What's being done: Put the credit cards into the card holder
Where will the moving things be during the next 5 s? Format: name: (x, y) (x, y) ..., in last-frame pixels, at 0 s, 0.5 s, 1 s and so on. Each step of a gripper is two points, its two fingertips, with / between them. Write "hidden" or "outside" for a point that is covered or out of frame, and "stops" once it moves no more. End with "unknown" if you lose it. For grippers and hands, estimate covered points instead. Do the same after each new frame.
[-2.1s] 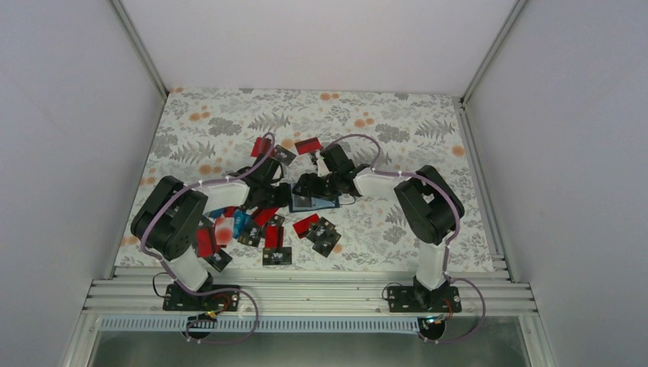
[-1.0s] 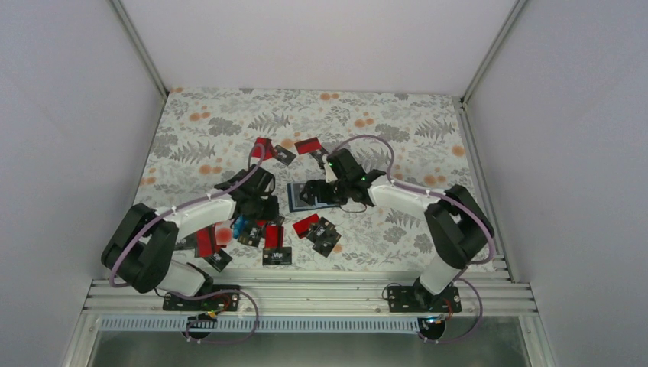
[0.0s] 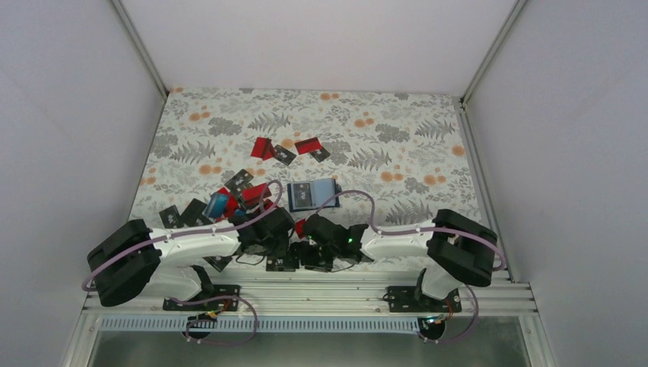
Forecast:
black credit card: (280, 263) (280, 264) (280, 264) (280, 263) (277, 261) (278, 256) (285, 244) (300, 222) (316, 194) (312, 194) (309, 203)
robot's left gripper: (277, 246)/(284, 246) (277, 247)/(284, 247) (276, 247)/(284, 247) (277, 247)/(284, 247) (277, 247)/(284, 247) (277, 247)/(283, 247) (277, 237)/(288, 238) (273, 218)/(287, 218) (279, 187)/(291, 190) (287, 181)/(294, 188) (299, 189)/(301, 195)
robot's right gripper: (284, 264)/(305, 267) (285, 271)/(304, 277) (284, 273)/(295, 278) (287, 270)/(294, 274) (289, 269)/(290, 270) (289, 262)/(290, 263) (295, 253)/(296, 253) (314, 224)/(314, 224) (331, 203)/(332, 203) (330, 202)/(330, 202) (328, 209)/(328, 209)

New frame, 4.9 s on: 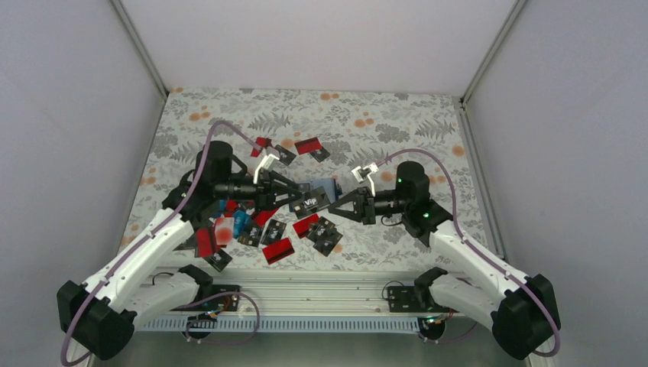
black credit card: (309, 203) (306, 208) (304, 210) (303, 205) (302, 196) (304, 191) (310, 191) (316, 191) (318, 191) stops
robot's left gripper: (298, 187)/(300, 194) (305, 198)/(306, 203) (306, 207)/(306, 207) (308, 192)/(308, 192) (302, 182)/(302, 182) (309, 186)/(309, 185) (315, 186)/(315, 186) (320, 188)/(320, 188) (324, 189)/(324, 189) stops
robot's right gripper: (329, 209)/(329, 208) (326, 215)/(325, 214) (323, 217)/(323, 216) (325, 187)/(334, 182) (338, 174)/(349, 177) (340, 174)/(348, 177) (344, 185)/(348, 187) (341, 188)/(344, 189) stops

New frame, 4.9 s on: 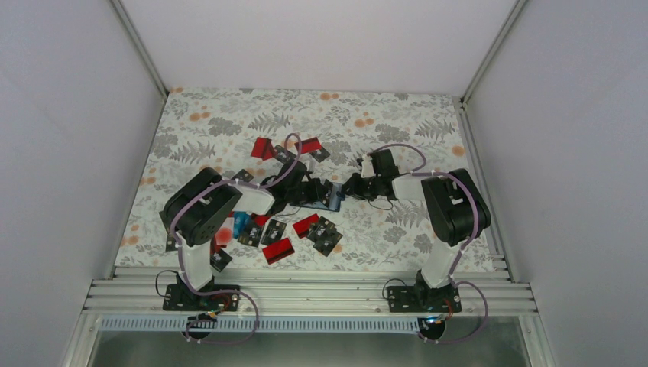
robot's left gripper: (327, 191)/(327, 191) (329, 192)/(329, 192) (332, 195)/(338, 193) (326, 194)/(346, 191) (313, 196)/(341, 196) (305, 190)/(334, 195) (303, 194)/(328, 199) (307, 196)/(330, 200) (306, 197)/(330, 201) (311, 199)/(334, 201) (313, 200)/(336, 201)
robot's right gripper: (340, 190)/(342, 191) (341, 190)/(343, 191) (342, 190)/(344, 191) (341, 191)/(343, 192) (341, 192)/(343, 193) (343, 192)/(344, 193) (346, 201)/(348, 202) (339, 210)/(341, 210) (333, 205)/(335, 205) stops

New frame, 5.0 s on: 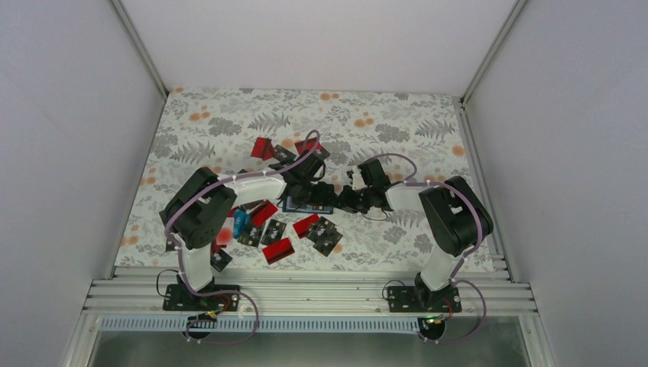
blue card holder: (308, 199) (308, 199) (308, 199) (308, 199) (307, 199) (309, 199) (311, 199) (315, 199) (319, 200) (326, 201) (334, 201)
robot's left gripper: (314, 200)/(336, 201) (305, 190)/(332, 192) (270, 192)/(295, 191) (270, 196)/(291, 195) (274, 196)/(294, 195) (286, 194)/(302, 192) (287, 194)/(302, 191) (303, 186)/(318, 184) (313, 193)/(328, 192) (318, 187)/(333, 187) (335, 198)/(345, 197)
robot's right gripper: (332, 204)/(334, 205) (336, 203)/(339, 204) (332, 189)/(344, 190) (326, 192)/(339, 191) (335, 193)/(337, 193) (331, 198)/(332, 198) (328, 197)/(329, 197) (330, 198)/(332, 198) (336, 197)/(337, 197) (337, 195)/(339, 195) (346, 195)/(347, 195)

